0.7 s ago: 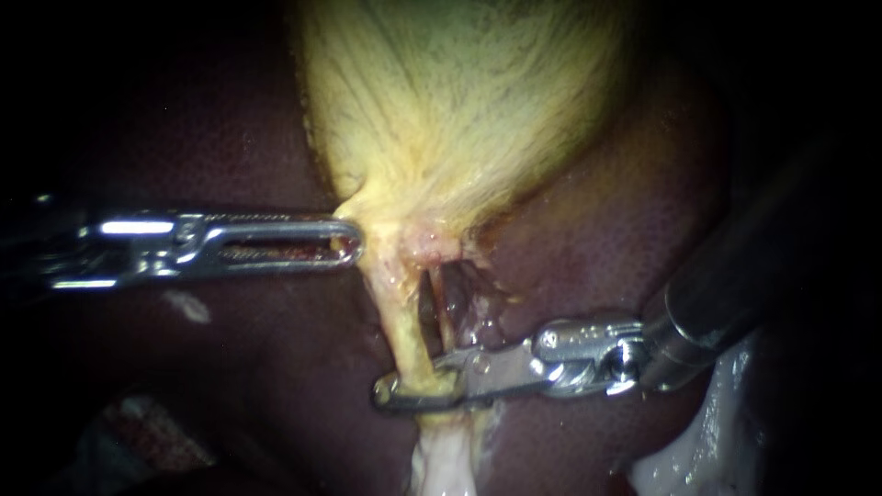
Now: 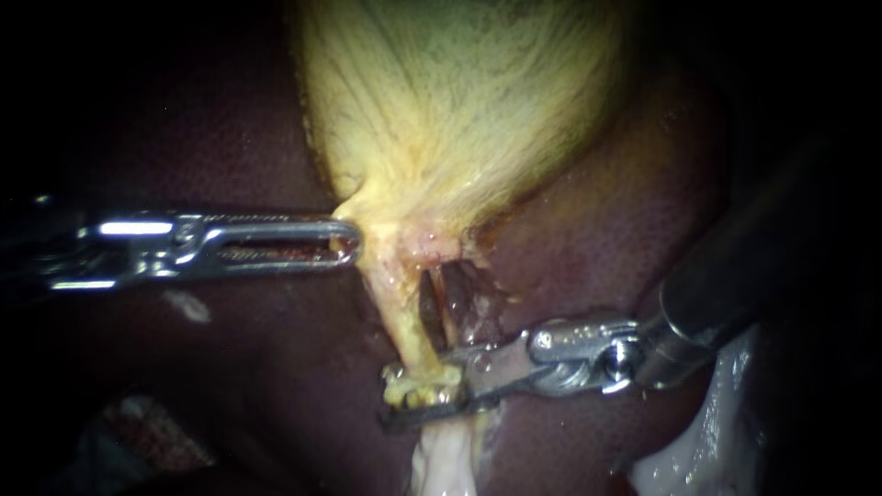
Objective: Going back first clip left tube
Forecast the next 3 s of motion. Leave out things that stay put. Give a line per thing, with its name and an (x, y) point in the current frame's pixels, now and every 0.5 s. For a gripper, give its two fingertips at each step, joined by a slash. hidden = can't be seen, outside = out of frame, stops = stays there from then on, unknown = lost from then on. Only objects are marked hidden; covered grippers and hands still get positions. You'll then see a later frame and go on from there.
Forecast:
pale yellow duct tube: (409, 338) (409, 335) (409, 335) (410, 335) (416, 335) (424, 337) (433, 338)
left gripper: (361, 241)/(356, 248) (361, 241)/(356, 248) (361, 241)/(356, 248) (361, 241)/(356, 248) (376, 242)/(370, 249) (401, 244)/(395, 251) (426, 247)/(420, 254)
right gripper: (384, 372)/(382, 422) (384, 339)/(386, 416) (409, 325)/(409, 406) (476, 302)/(476, 386) (516, 288)/(516, 374) (530, 283)/(530, 371) (544, 278)/(543, 368)

